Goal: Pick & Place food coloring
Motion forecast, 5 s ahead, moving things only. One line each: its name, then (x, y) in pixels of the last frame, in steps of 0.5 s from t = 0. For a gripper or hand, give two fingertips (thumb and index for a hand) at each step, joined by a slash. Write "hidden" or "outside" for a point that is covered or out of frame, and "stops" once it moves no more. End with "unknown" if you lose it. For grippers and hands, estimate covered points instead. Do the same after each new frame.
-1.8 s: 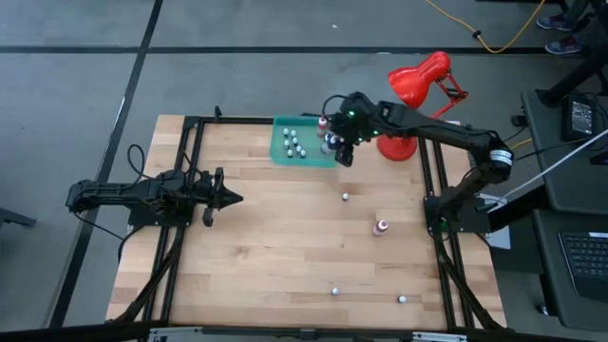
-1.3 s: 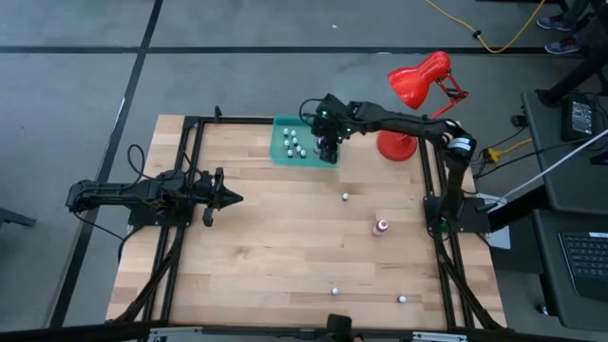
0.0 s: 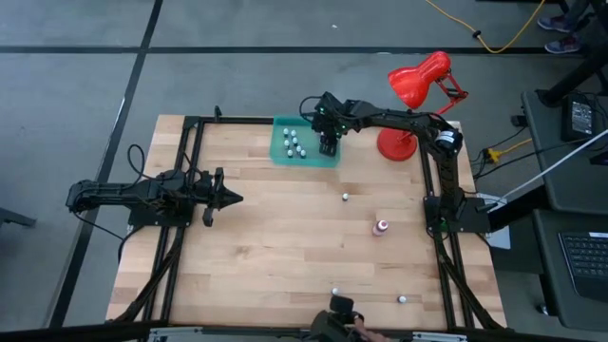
robot's right gripper: (322, 141)/(324, 133) (321, 141)/(324, 132) (315, 135)/(318, 124) (313, 141)/(314, 130) (338, 160)/(339, 152) (337, 189)/(338, 182) (347, 204)/(350, 189) (347, 202)/(350, 189) (344, 202)/(347, 191) (343, 199)/(344, 192) (340, 198)/(341, 193)

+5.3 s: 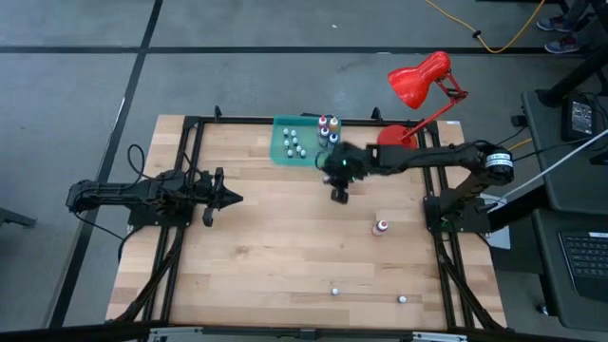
small white-capped food coloring bottle: (327, 180) (308, 125) (301, 129) (295, 132) hidden hidden hidden (299, 137) stops
operator's hand: outside outside outside (313, 320)/(323, 309) (312, 319)/(321, 307) (315, 318)/(325, 308) (320, 319)/(331, 308) (326, 320)/(338, 309) stops
robot's right gripper: (325, 182)/(326, 177) (306, 128)/(308, 123) (299, 126)/(300, 122) (300, 136)/(301, 132) (295, 133)/(297, 129) (297, 133)/(298, 130) (302, 137)/(303, 134) (300, 139)/(300, 135) (300, 139)/(300, 135) (300, 139)/(300, 133) (300, 136)/(300, 129)

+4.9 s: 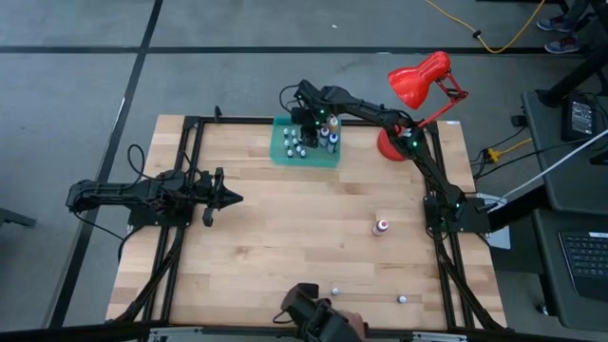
robot's right gripper: (301, 138)/(301, 132) (288, 133)/(288, 125) (322, 161)/(322, 154) (360, 242)/(357, 235) (361, 297)/(358, 291) (347, 302)/(343, 286) (337, 305)/(332, 283) (333, 298)/(330, 284) (335, 299)/(333, 291) (323, 291)/(322, 285) (300, 207)/(300, 202)

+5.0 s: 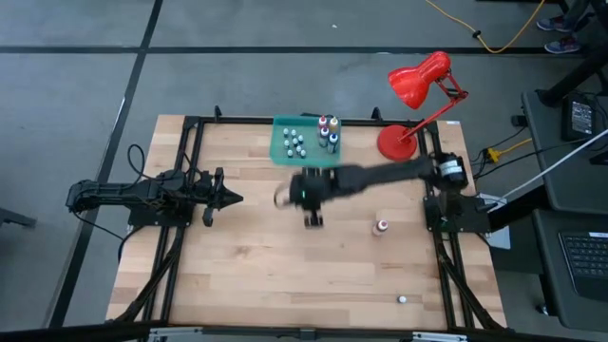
robot's right gripper: (300, 207)/(300, 202) (304, 145)/(306, 141) (302, 145)/(303, 141) (303, 148)/(305, 144) (304, 144)/(306, 140) (304, 145)/(305, 142) (304, 148)/(306, 144) (302, 148)/(304, 144) (306, 151)/(308, 147) stops

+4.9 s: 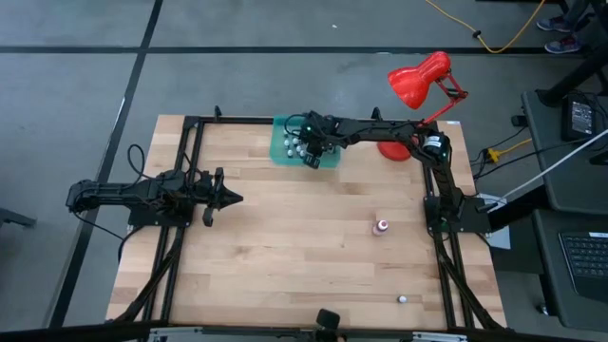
robot's right gripper: (309, 149)/(310, 145) (308, 150)/(310, 146) (307, 153)/(308, 149) (307, 155)/(309, 150) (305, 153)/(307, 148) (290, 133)/(291, 126) (310, 148)/(310, 146) (367, 230)/(368, 229) (411, 285)/(412, 282) (410, 309)/(414, 296) (400, 303)/(406, 290)

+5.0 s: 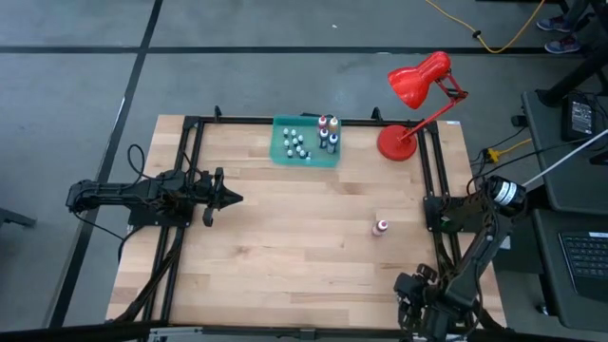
small white-capped food coloring bottle: (402, 299) (402, 299) (401, 299) (384, 272) (357, 227) (336, 199) (317, 176) (298, 153) (300, 147) stops
robot's left gripper: (244, 199)/(244, 199) (244, 199)/(244, 199) (244, 199)/(244, 199) (244, 199)/(244, 199) (244, 193)/(244, 194) (243, 179)/(243, 179) (265, 176)/(266, 179) (288, 154)/(292, 165) (299, 149)/(302, 161) (296, 145)/(299, 155) (293, 141)/(297, 151)
robot's right gripper: (400, 303)/(406, 290) (400, 302)/(405, 292) (401, 301)/(402, 297) (386, 278)/(387, 274) (359, 227)/(359, 222) (332, 200)/(331, 195) (303, 172)/(302, 168) (300, 158)/(299, 153) (300, 151)/(299, 146) stops

